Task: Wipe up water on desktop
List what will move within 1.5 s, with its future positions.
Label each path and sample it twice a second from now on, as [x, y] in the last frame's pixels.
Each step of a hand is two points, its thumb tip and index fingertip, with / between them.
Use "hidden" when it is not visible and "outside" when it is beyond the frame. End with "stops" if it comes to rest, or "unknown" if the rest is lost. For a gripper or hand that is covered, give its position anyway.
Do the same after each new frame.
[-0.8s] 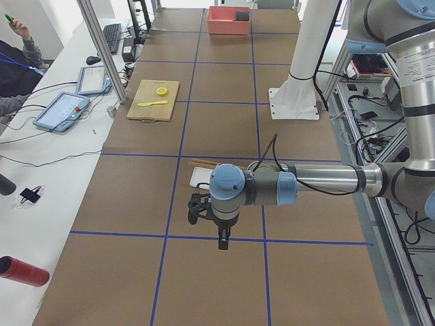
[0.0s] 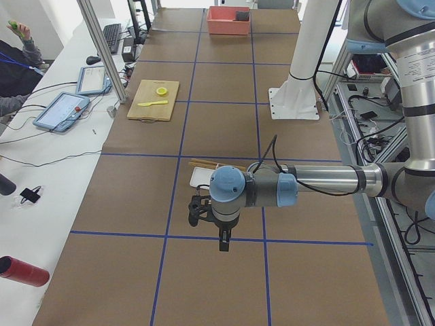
green-handled reacher tool: [14, 25] [19, 28] [23, 31] [26, 34]
human hand: [10, 27]/[16, 23] [14, 30]/[21, 26] [19, 33]/[25, 28] [22, 35]/[27, 31]

